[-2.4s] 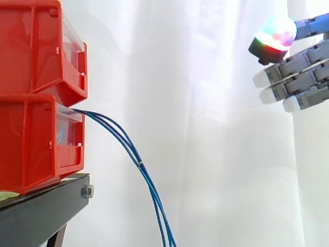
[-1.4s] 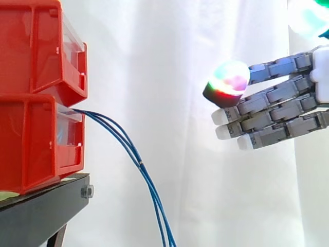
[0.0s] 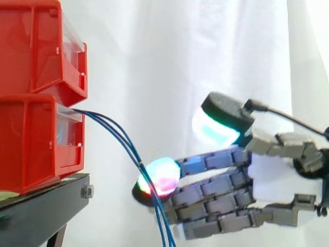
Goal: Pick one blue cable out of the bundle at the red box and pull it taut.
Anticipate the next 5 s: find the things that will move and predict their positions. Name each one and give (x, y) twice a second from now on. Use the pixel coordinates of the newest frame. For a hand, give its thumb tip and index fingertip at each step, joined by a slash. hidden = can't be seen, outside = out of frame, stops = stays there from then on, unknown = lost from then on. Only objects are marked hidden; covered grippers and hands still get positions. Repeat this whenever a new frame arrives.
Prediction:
blue cable: (141, 163) (141, 163) (141, 163) (141, 163) (141, 163) (141, 163) (142, 163) (144, 163) (147, 162) (151, 159) (156, 155)
blue cable: (140, 165) (140, 165) (140, 165) (140, 165) (140, 165) (140, 165) (140, 165) (143, 164) (146, 163) (150, 160) (155, 156)
blue cable: (138, 166) (138, 166) (138, 166) (138, 166) (138, 166) (138, 166) (139, 166) (142, 165) (146, 164) (150, 161) (156, 157)
five-fingered robot hand: (206, 133)/(156, 178) (169, 185)/(120, 232) (156, 169)/(119, 208) (153, 163)/(117, 203) (156, 164)/(122, 202) (160, 172)/(126, 207) (160, 168)/(128, 198) (161, 172)/(132, 194) (152, 157)/(126, 173) (152, 146)/(125, 163) (154, 136)/(130, 160)

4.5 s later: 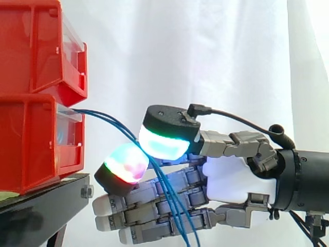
blue cable: (151, 159) (156, 155) (161, 152) (164, 150) (168, 148) (175, 144) (184, 137) (190, 135) (206, 118) (214, 108) (214, 105)
blue cable: (150, 160) (155, 156) (159, 153) (163, 152) (166, 150) (172, 144) (180, 136) (186, 134) (208, 121) (219, 112) (219, 110)
blue cable: (150, 161) (156, 157) (160, 153) (163, 151) (166, 149) (171, 143) (179, 135) (183, 132) (198, 115) (204, 103) (203, 99)
five-fingered robot hand: (152, 146)/(125, 163) (154, 136)/(130, 160) (155, 130)/(133, 156) (154, 128)/(136, 153) (153, 127)/(138, 150) (157, 121)/(145, 145) (164, 113)/(155, 140) (167, 111)/(159, 138) (175, 93)/(170, 119) (181, 82)/(176, 107) (185, 80)/(176, 104)

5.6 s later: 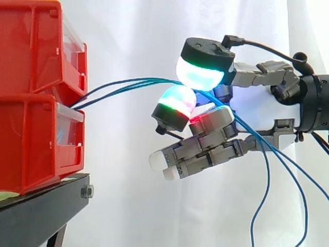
blue cable: (220, 106) (218, 107) (218, 104) (217, 103) (218, 102) (218, 103) (217, 103) (215, 102) (217, 102) (220, 102) (216, 100)
blue cable: (201, 94) (203, 96) (203, 95) (198, 93) (200, 93) (197, 90) (197, 90) (199, 92) (186, 107) (134, 157) (138, 156)
five-fingered robot hand: (189, 77)/(177, 100) (196, 86)/(174, 100) (189, 76)/(173, 100) (197, 90)/(173, 99) (190, 78)/(175, 98) (194, 83)/(176, 98) (195, 85)/(175, 97) (188, 75)/(175, 97) (192, 77)/(175, 97) (203, 82)/(174, 94) (200, 83)/(174, 94)

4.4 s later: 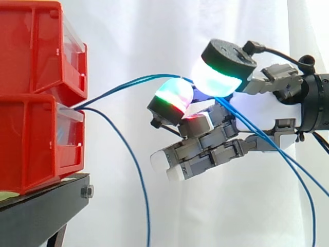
blue cable: (221, 102) (217, 100) (213, 98) (209, 97) (210, 96) (213, 97) (220, 99) (215, 97) (211, 94) (215, 94) (214, 95)
blue cable: (134, 157) (137, 156) (140, 155) stops
five-fingered robot hand: (203, 82)/(174, 94) (200, 83)/(174, 94) (198, 84)/(174, 94) (195, 84)/(174, 94) (189, 75)/(175, 94) (188, 70)/(175, 94) (193, 68)/(175, 93) (186, 63)/(176, 93) (188, 70)/(177, 92) (193, 70)/(178, 91) (185, 66)/(178, 91)

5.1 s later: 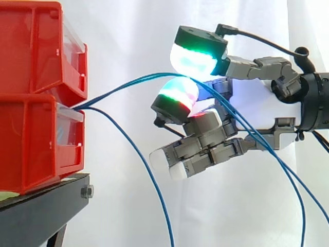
blue cable: (214, 95) (210, 95) (208, 94) (206, 93) (207, 93) (212, 92) (206, 91) (215, 95) stops
five-fingered robot hand: (182, 65)/(178, 92) (184, 67)/(178, 94) (185, 70)/(177, 94) (187, 72)/(176, 94) (190, 74)/(175, 93) (193, 60)/(175, 90) (192, 73)/(175, 90) (197, 84)/(176, 90) (183, 60)/(177, 91) (184, 65)/(177, 92) (188, 66)/(176, 93)

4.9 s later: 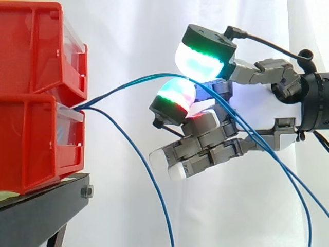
blue cable: (214, 94) (213, 98) (214, 96) (214, 94) (212, 95) (206, 93) (198, 92) (200, 93) (202, 96) (201, 94) (208, 92)
blue cable: (216, 97) (207, 93) (211, 95) (213, 96) (206, 91) (202, 90) (196, 89) (197, 90) (197, 92) (197, 90) (205, 92)
five-fingered robot hand: (188, 65)/(176, 93) (188, 69)/(176, 93) (186, 66)/(176, 92) (185, 64)/(175, 91) (186, 66)/(176, 91) (190, 71)/(174, 91) (196, 86)/(171, 91) (189, 75)/(170, 91) (189, 73)/(170, 91) (195, 76)/(170, 91) (198, 65)/(170, 90)

